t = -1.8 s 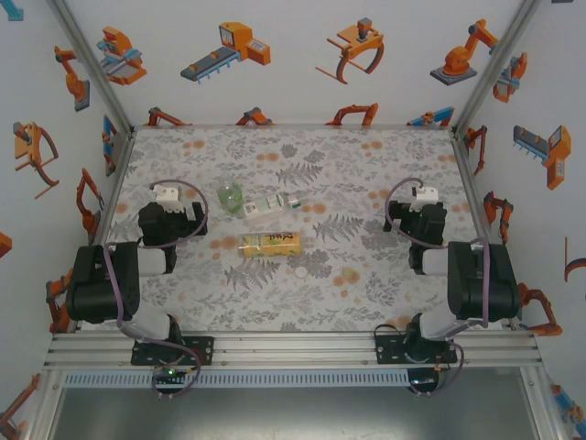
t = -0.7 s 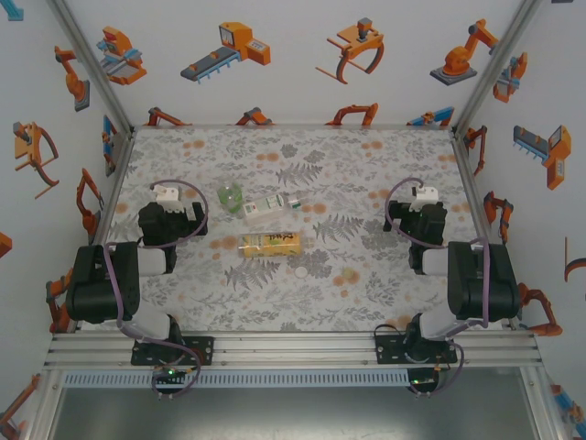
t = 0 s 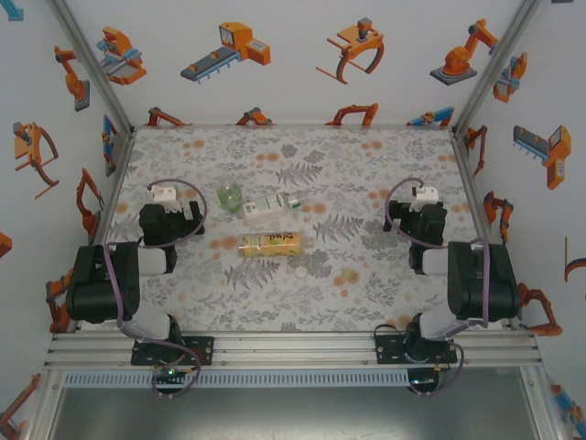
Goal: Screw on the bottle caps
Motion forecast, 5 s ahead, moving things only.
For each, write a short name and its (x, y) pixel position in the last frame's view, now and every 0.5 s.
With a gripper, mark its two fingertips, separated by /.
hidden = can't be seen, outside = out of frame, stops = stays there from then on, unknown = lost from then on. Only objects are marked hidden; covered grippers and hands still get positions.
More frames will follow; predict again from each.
orange-labelled bottle: (275, 244) (275, 244) (275, 244) (275, 244) (275, 244) (275, 244) (275, 244) (275, 244) (275, 244) (276, 243) (280, 229)
robot's left gripper: (171, 206)/(200, 205) (168, 204)/(198, 202) (169, 192)/(201, 192) (184, 201)/(216, 202) (220, 203)/(248, 219) (263, 218)/(276, 246) (281, 227)/(283, 257) (283, 232)/(283, 259) (285, 234)/(285, 259) (286, 236)/(286, 254) (288, 233)/(289, 249)
robot's right gripper: (391, 203)/(421, 204) (390, 203)/(420, 205) (395, 197)/(424, 197) (398, 210)/(424, 215) (395, 218)/(419, 228) (394, 220)/(414, 231) (390, 217)/(412, 226) stops

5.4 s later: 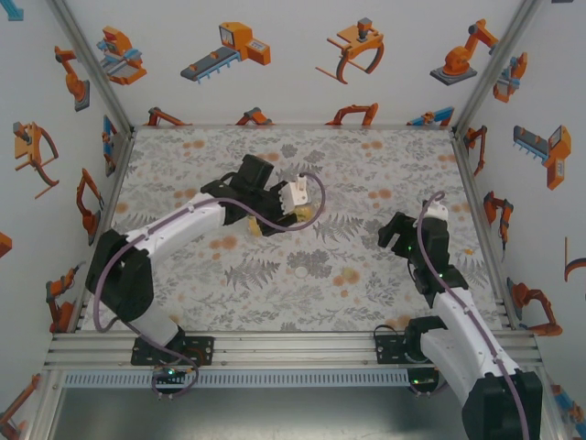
orange-labelled bottle: (283, 218) (271, 203) (255, 205) (246, 223) (246, 228) (246, 234) stops
robot's left gripper: (294, 207)/(298, 225) (282, 190)/(292, 207) (252, 196)/(264, 209) (243, 212)/(253, 228) (247, 218)/(256, 233) stops
robot's right gripper: (389, 219)/(410, 226) (383, 215)/(403, 222) (365, 236)/(384, 241) (348, 250)/(365, 253) (336, 254)/(354, 255) (331, 253)/(349, 253) (333, 252)/(350, 253) (334, 253)/(352, 254) (335, 254)/(352, 256) (337, 256)/(353, 257) (335, 251)/(350, 253)

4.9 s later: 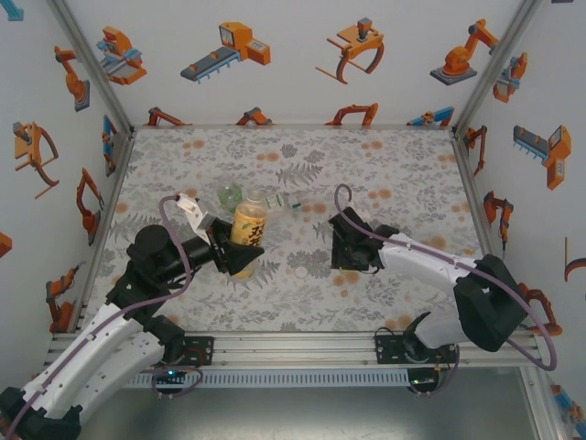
pale yellow bottle cap: (348, 273) (348, 273) (348, 273) (348, 273) (348, 273) (348, 273) (347, 272) (338, 267) (332, 264) stops
robot's left gripper: (248, 222)/(257, 236) (247, 222)/(256, 236) (247, 222)/(256, 236) (247, 222)/(256, 236) (247, 222)/(256, 236) (247, 222)/(256, 236) (246, 222)/(255, 236) (246, 222)/(255, 236) (243, 219)/(253, 233) (241, 217)/(251, 230) (234, 218)/(244, 231)
robot's right gripper: (336, 251)/(350, 253) (336, 253)/(350, 255) (337, 254)/(351, 255) (336, 252)/(349, 253) (337, 253)/(350, 254) (337, 253)/(350, 254) (340, 256)/(351, 257) (343, 254)/(348, 255) (322, 243)/(326, 244) (331, 245)/(338, 248) (339, 239)/(349, 242)

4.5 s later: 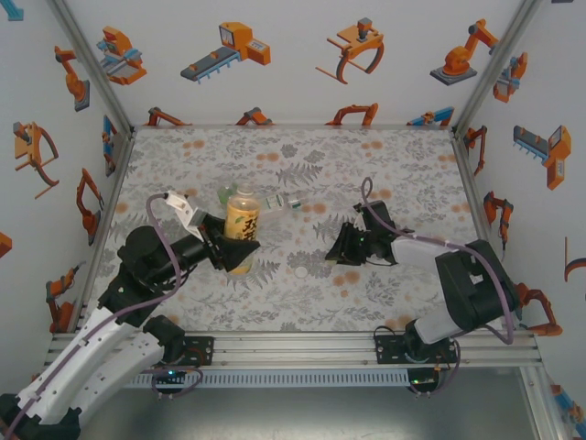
orange-labelled bottle: (242, 229) (237, 231) (233, 232) (230, 233) (231, 233) (232, 232) (233, 232) (240, 236) (252, 245) (264, 254) (271, 261)
robot's left gripper: (241, 217)/(251, 230) (234, 218)/(244, 231) (228, 220)/(239, 234) (228, 220)/(239, 234) (229, 221)/(240, 235) (232, 220)/(242, 233) (232, 220)/(243, 233) (236, 223)/(247, 236) (256, 233)/(264, 250) (267, 245)/(272, 264) (275, 255)/(277, 275)
robot's right gripper: (331, 245)/(338, 248) (339, 238)/(349, 242) (328, 235)/(340, 236) (322, 243)/(335, 243) (324, 246)/(336, 246) (324, 249)/(336, 248) (324, 249)/(335, 248) (327, 247)/(338, 247) (321, 237)/(331, 236) (321, 228)/(330, 224) (319, 233)/(325, 225)

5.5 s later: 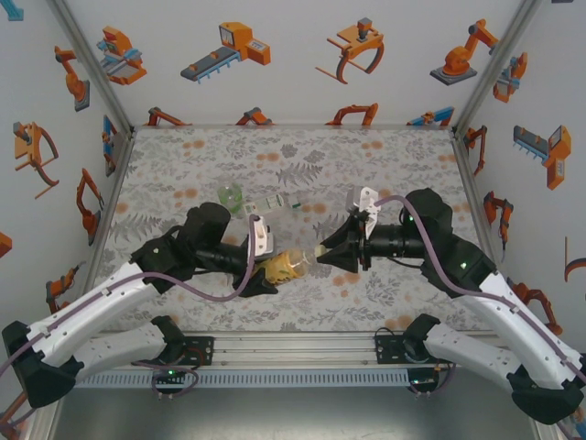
pale yellow bottle cap: (320, 250) (318, 261) (316, 261) (315, 264) (314, 267) (314, 268) (313, 265) (312, 257) (312, 248) (314, 249) (318, 255)
robot's left gripper: (284, 262)/(284, 283) (283, 264)/(281, 286) (284, 266)/(282, 288) (285, 267)/(283, 289) (285, 271)/(282, 292) (285, 272)/(282, 293) (284, 269)/(282, 290) (282, 259)/(282, 281) (286, 250)/(287, 272) (289, 254)/(288, 276) (292, 259)/(289, 282)
robot's right gripper: (316, 248)/(318, 235) (315, 260)/(314, 246) (314, 260)/(313, 245) (312, 262)/(311, 248) (311, 267)/(310, 253) (311, 269)/(310, 255) (310, 258)/(312, 247) (311, 238)/(316, 235) (318, 224)/(324, 226) (316, 234)/(321, 227) (318, 250)/(318, 236)

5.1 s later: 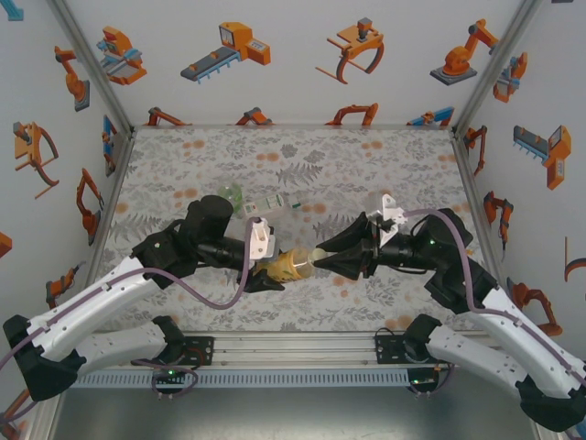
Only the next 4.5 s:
orange-labelled bottle: (281, 267) (275, 265) (268, 263) (266, 262) (267, 262) (268, 261) (268, 261) (269, 262) (274, 263) (275, 261)
robot's left gripper: (293, 259)/(289, 282) (286, 257)/(284, 280) (272, 254)/(273, 278) (272, 253)/(273, 277) (271, 254)/(273, 278) (273, 254)/(275, 277) (272, 255)/(274, 278) (272, 255)/(274, 278) (275, 256)/(276, 279) (277, 254)/(278, 277)
robot's right gripper: (319, 251)/(319, 237) (326, 233)/(331, 220) (333, 221)/(344, 220) (330, 239)/(340, 240) (325, 241)/(336, 242) (322, 245)/(333, 246) (321, 245)/(333, 245) (321, 245)/(332, 245) (317, 230)/(327, 228) (318, 244)/(323, 235)

